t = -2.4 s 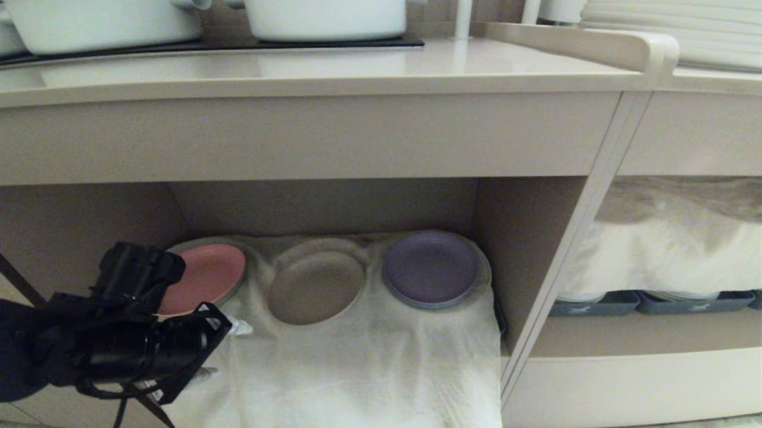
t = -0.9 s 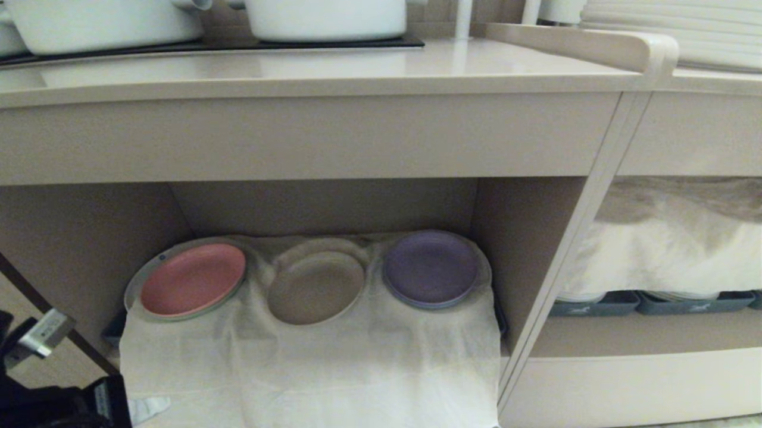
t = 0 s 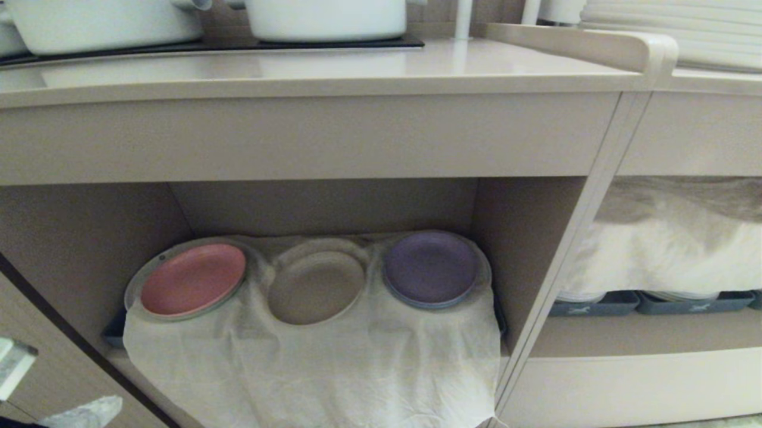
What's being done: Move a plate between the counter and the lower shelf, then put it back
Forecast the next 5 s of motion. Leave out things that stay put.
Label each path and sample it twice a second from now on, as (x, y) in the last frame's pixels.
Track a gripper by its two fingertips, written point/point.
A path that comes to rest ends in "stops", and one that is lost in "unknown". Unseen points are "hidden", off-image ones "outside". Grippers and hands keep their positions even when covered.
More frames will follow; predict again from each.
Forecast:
robot's left gripper: (116, 404)/(118, 405) (113, 424)/(116, 425) outside outside outside outside outside outside outside outside outside

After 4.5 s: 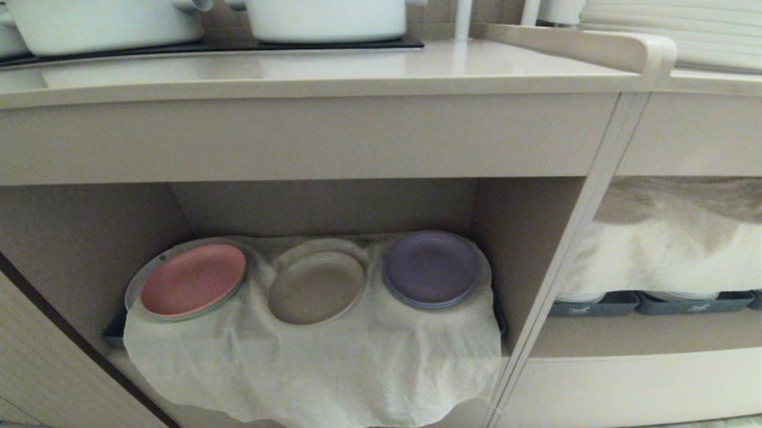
robot's left gripper: outside outside (69, 395)/(72, 396) (141, 394)/(142, 394) (199, 388)/(201, 388) (228, 361)/(229, 360) (249, 331)/(250, 330) (257, 317)/(258, 316) (263, 317)/(264, 316) (269, 311)/(270, 310) (260, 326)/(279, 302)

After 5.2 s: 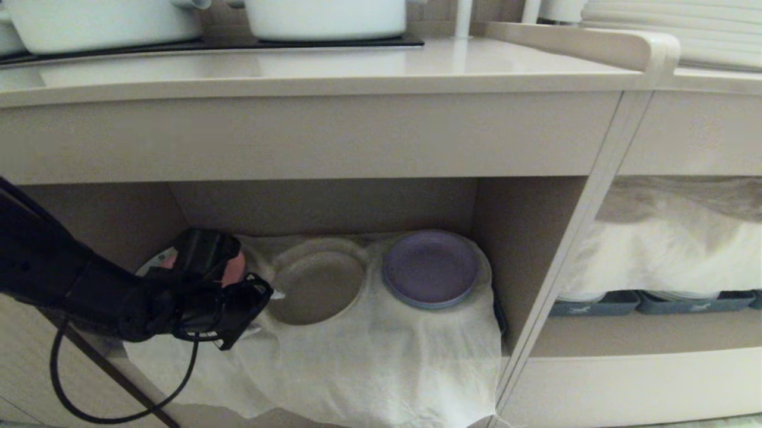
beige plate: (316, 287) (316, 287) (316, 287) (316, 287) (316, 287) (316, 286) (321, 276) (321, 278) (318, 282) (313, 288) (304, 303)
robot's left gripper: (259, 328)/(282, 296) (260, 324)/(290, 284) (264, 320)/(295, 278) (267, 320)/(299, 278) (266, 320)/(299, 277) (272, 312)/(291, 287) (281, 300)/(282, 298) (279, 303)/(281, 301) (273, 308)/(275, 306) (263, 316)/(265, 314) (250, 330)/(252, 328)

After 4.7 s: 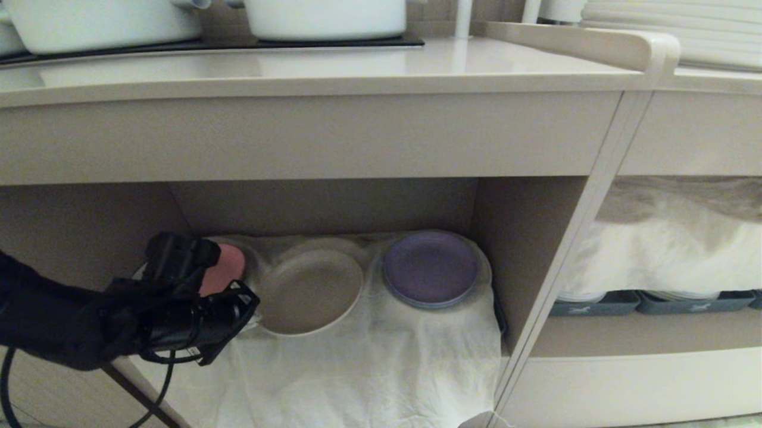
beige plate: (310, 292) (300, 313) (293, 334) (282, 363) (281, 384) (279, 400) (276, 415) (272, 427) (265, 427) stops
robot's left gripper: (258, 321)/(259, 319) (244, 345)/(246, 342) (232, 366)/(235, 363) (213, 388)/(215, 386) (203, 401)/(205, 399) (205, 419)/(207, 418) outside outside outside stops

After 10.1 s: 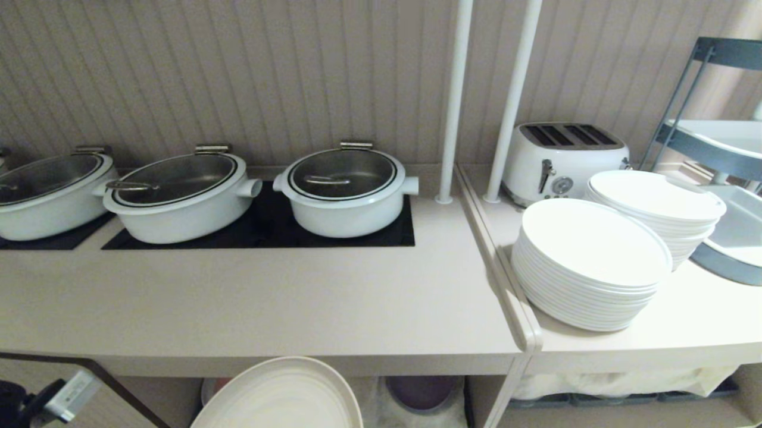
beige plate: (275, 427) (276, 427) (282, 413) (293, 378) (301, 350) (303, 328) (308, 319) (306, 310) (306, 306) stops
robot's left gripper: outside outside outside (215, 394)/(217, 392) (232, 356)/(234, 354) (241, 337)/(243, 335) (249, 329)/(251, 327) (249, 320)/(251, 319) (251, 315)/(253, 314) (256, 313)/(258, 312) (259, 311)/(261, 309)

